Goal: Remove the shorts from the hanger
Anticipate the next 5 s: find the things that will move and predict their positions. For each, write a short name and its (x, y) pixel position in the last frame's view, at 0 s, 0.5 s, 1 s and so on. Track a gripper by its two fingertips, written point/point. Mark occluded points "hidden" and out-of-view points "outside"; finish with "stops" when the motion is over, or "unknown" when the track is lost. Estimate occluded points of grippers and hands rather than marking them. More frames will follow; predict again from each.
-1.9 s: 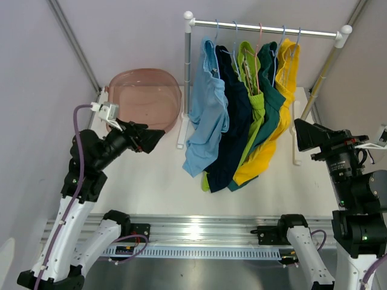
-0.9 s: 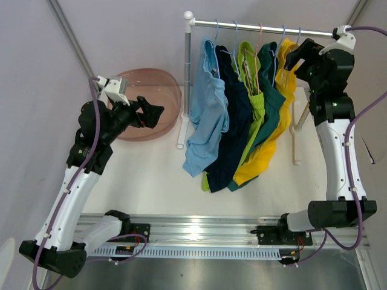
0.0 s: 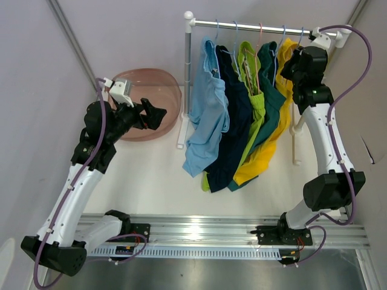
yellow shorts: (275, 118) (283, 117) (283, 124) (279, 127) (279, 126) (266, 147) (273, 142) (251, 182) (144, 170) (147, 103) (154, 102)
blue wire hanger: (293, 64) (309, 68) (306, 74) (299, 77) (304, 72) (306, 85) (308, 113) (311, 106) (302, 88) (301, 92) (301, 93)
robot's left gripper: (146, 106)/(166, 110) (185, 107)/(203, 120) (256, 149)/(267, 171) (278, 145)/(289, 166) (281, 160)/(281, 160) (250, 191)/(250, 191) (287, 146)/(287, 146) (235, 179)/(235, 179) (136, 92)/(136, 92) (135, 28)/(135, 28) (124, 28)/(124, 28)
robot's right gripper: (288, 64)/(288, 64) (306, 56)/(306, 56) (295, 75)/(296, 75) (291, 76)/(292, 76) (298, 73)/(298, 73) (305, 69)/(305, 69) (297, 99)/(297, 99) (315, 85)/(315, 85) (302, 75)/(302, 75) (303, 81)/(303, 82) (302, 85)/(302, 85)

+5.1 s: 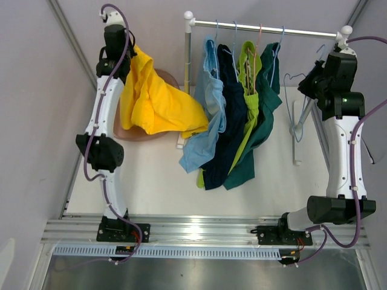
teal shorts: (258, 118) (258, 118) (258, 116) (259, 115) (260, 115) (260, 115) (261, 115) (263, 115) (265, 115) (268, 119) (271, 126)
blue wire hanger: (301, 94) (304, 82) (308, 69) (309, 69) (310, 81) (305, 78) (313, 77) (314, 74) (314, 76) stops
blue wire hanger: (274, 62) (274, 61) (274, 59) (275, 59) (276, 60) (276, 60) (276, 60) (281, 59) (291, 58) (299, 61) (302, 68)
robot's left gripper: (124, 47)/(125, 47) (114, 77)/(135, 72) (108, 65)/(132, 59) (112, 67)/(136, 62) (120, 67)/(145, 63) (122, 67)/(147, 64) (123, 67)/(148, 64) (124, 66)/(149, 64) (183, 75)/(205, 87) (255, 128)/(266, 152) (279, 142)/(281, 144)
robot's right gripper: (302, 84)/(303, 84) (306, 72)/(306, 72) (310, 56)/(311, 56) (308, 61)/(308, 61) (314, 58)/(337, 73) (291, 49)/(313, 61) (271, 60)/(286, 68) (274, 66)/(274, 66) (287, 58)/(288, 58) (291, 65)/(292, 65) (292, 73)/(292, 73)

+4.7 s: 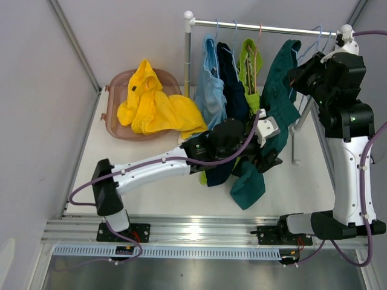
teal shorts: (271, 124) (271, 130) (267, 145) (261, 159) (174, 147) (133, 114) (156, 99) (152, 109) (148, 111) stops
blue wire hanger: (313, 77) (315, 77) (316, 77) (315, 77) (312, 76) (308, 73) (304, 69) (317, 73) (322, 76) (311, 76) (306, 74)
blue wire hanger: (301, 66) (303, 72) (304, 91) (304, 101) (303, 74) (300, 63) (294, 67) (299, 71) (295, 73) (296, 75) (288, 70)
robot's left gripper: (270, 137)/(281, 160) (272, 155)/(272, 155) (260, 176)/(260, 176) (257, 141)/(257, 141) (153, 89)/(153, 89) (129, 27)/(129, 27) (135, 30)/(136, 30) (127, 63)/(149, 59) (111, 65)/(135, 60) (129, 99)/(151, 97) (128, 100)/(150, 99)
robot's right gripper: (290, 71)/(291, 72) (297, 73)/(298, 73) (293, 83)/(293, 83) (308, 85)/(308, 85) (298, 62)/(298, 62) (305, 51)/(305, 51) (294, 60)/(294, 60) (288, 57)/(306, 69) (303, 55)/(325, 69) (258, 54)/(277, 64) (245, 61)/(259, 68)

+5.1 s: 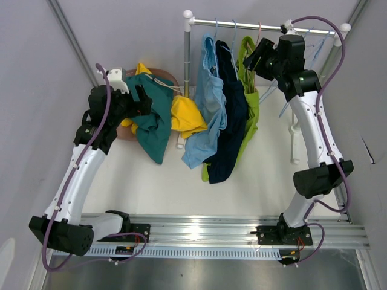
lime green shorts: (242, 108) (242, 110) (247, 104) (250, 104) (253, 107) (254, 109) (253, 109) (252, 129) (250, 147) (259, 160) (206, 167)
navy shorts: (228, 117) (224, 117) (224, 117) (223, 117) (223, 117) (225, 118) (226, 118) (225, 118) (224, 118) (222, 115) (219, 112)
blue wire hanger: (305, 74) (296, 70) (301, 73) (307, 75) (307, 76) (305, 74) (300, 73) (302, 72) (306, 74) (309, 75) (313, 76)
blue wire hanger: (287, 69) (284, 68) (287, 71) (292, 72) (299, 74) (296, 73) (291, 70) (293, 71) (295, 72) stops
pink wire hanger: (254, 59) (254, 59) (264, 51) (268, 53) (273, 57) (272, 60) (273, 60) (278, 74) (283, 91) (290, 71) (298, 65)
robot's left gripper: (128, 101)/(151, 100) (137, 102)/(159, 103) (215, 111)/(229, 130) (256, 136)/(267, 157) (257, 129)/(265, 139) (249, 126)/(266, 149) (264, 138)/(265, 138) (256, 181)/(256, 181) (267, 153)/(267, 153) (245, 133)/(245, 133) (203, 120)/(203, 120)
robot's right gripper: (245, 62)/(257, 68) (251, 66)/(251, 66) (261, 56)/(261, 56) (263, 61)/(263, 61) (268, 65)/(268, 66) (267, 68)/(267, 68) (268, 68)/(268, 68) (274, 65)/(274, 65) (277, 80)/(277, 80) (290, 62)/(290, 62) (294, 56)/(294, 56)

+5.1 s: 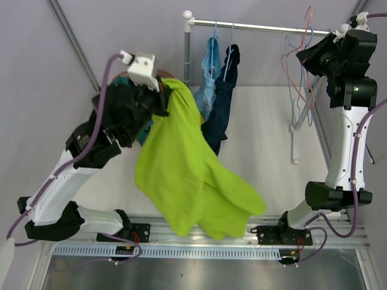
lime green shorts: (189, 169) (140, 82) (147, 100) (151, 115) (149, 112) stops
navy shorts: (218, 112) (214, 120) (214, 119) (214, 119) (214, 119) (214, 119) (214, 119) (216, 119) (222, 116) (233, 114) (241, 119)
blue wire hanger: (314, 76) (312, 76) (310, 77) (311, 77) (314, 76) (332, 77) (329, 77) (324, 76) (322, 74) (324, 75) (316, 74)
blue wire hanger: (297, 75) (297, 75) (296, 77) (297, 77) (298, 75) (309, 74) (313, 74) (310, 73) (307, 72) (308, 72) (298, 72)
pink wire hanger: (300, 63) (293, 74) (292, 81) (291, 80) (287, 76) (292, 73) (297, 73) (295, 71) (288, 68) (290, 71) (288, 73)
blue wire hanger: (229, 54) (229, 54) (230, 56) (230, 56) (230, 55) (230, 55) (230, 54) (233, 53) (240, 50) (252, 47) (260, 54)
robot's left gripper: (172, 87)/(172, 87) (133, 16)/(133, 16) (137, 43)/(147, 42) (124, 63)/(146, 59) (117, 68)/(144, 64) (135, 104)/(158, 104) (132, 107)/(156, 107) (135, 111)/(158, 112) (178, 116)/(196, 128) (229, 123)/(242, 141) (249, 128)/(249, 128)
robot's right gripper: (299, 55)/(299, 55) (290, 66)/(291, 66) (290, 74)/(290, 74) (280, 73)/(297, 85) (280, 63)/(298, 75) (234, 55)/(251, 64) (223, 58)/(239, 66) (223, 64)/(223, 64) (232, 61)/(233, 61) (245, 57)/(245, 57) (249, 60)/(249, 60)

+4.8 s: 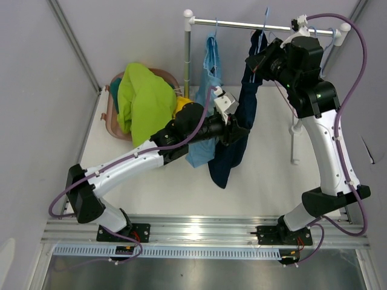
navy shorts: (239, 118) (243, 122) (242, 135) (240, 146) (196, 157) (141, 110) (136, 96) (142, 104) stops
blue wire hanger: (317, 74) (313, 75) (313, 75) (313, 75) (314, 75) (311, 75) (310, 75) (313, 75) (313, 75) (324, 75) (321, 76)
blue wire hanger: (298, 71) (298, 73) (300, 74) (300, 74) (301, 74) (298, 74) (298, 74) (303, 74) (301, 75) (311, 74) (311, 74)
pink wire hanger: (287, 72) (289, 73) (290, 73) (287, 72) (286, 72) (282, 72) (282, 70) (294, 57) (283, 69) (292, 72) (295, 74)
blue wire hanger: (258, 50) (264, 65) (269, 86) (275, 81) (274, 71) (271, 70) (268, 70) (267, 71) (265, 71) (264, 71) (276, 71)
robot's left gripper: (245, 125)/(250, 131) (243, 162)/(243, 162) (254, 147)/(254, 147) (244, 121)/(244, 121) (184, 93)/(184, 93) (129, 18)/(129, 18) (136, 28)/(139, 28) (138, 69)/(158, 66) (103, 49)/(130, 45) (125, 94)/(148, 93) (128, 107)/(150, 108)
robot's right gripper: (248, 60)/(248, 60) (258, 63)/(258, 63) (256, 77)/(256, 77) (268, 75)/(268, 75) (266, 65)/(266, 65) (265, 63)/(265, 63) (261, 65)/(261, 65) (254, 62)/(268, 73) (270, 66)/(289, 78) (230, 48)/(248, 56) (203, 60)/(217, 66)

